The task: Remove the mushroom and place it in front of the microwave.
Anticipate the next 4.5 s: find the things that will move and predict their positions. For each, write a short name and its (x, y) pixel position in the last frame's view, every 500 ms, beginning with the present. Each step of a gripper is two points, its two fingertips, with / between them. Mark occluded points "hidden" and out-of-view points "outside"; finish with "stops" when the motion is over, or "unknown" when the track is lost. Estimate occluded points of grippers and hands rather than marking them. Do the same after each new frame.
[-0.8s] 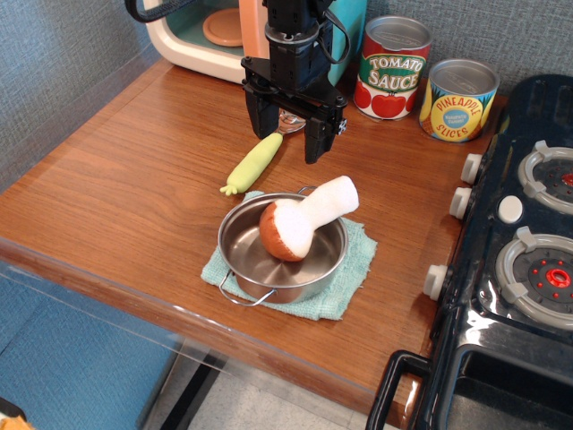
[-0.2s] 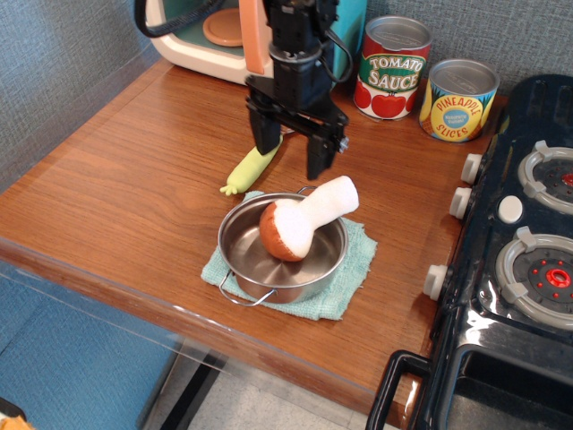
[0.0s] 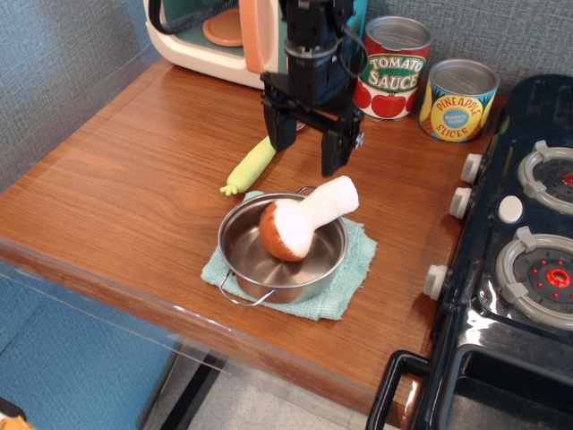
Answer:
toy mushroom with brown cap and white stem: (305, 219) (307, 227) (308, 233) (308, 235) (308, 235) (307, 234) (302, 232) (273, 176) (213, 123) (178, 95)
black robot gripper: (282, 149)/(330, 174) (294, 158)/(342, 188) (307, 166)/(355, 199) (319, 168)/(368, 203) (323, 180)/(369, 218) (316, 212)/(356, 252) (316, 216)/(339, 236) (282, 150)/(302, 163) (217, 101)/(237, 110) (179, 78)/(206, 85)

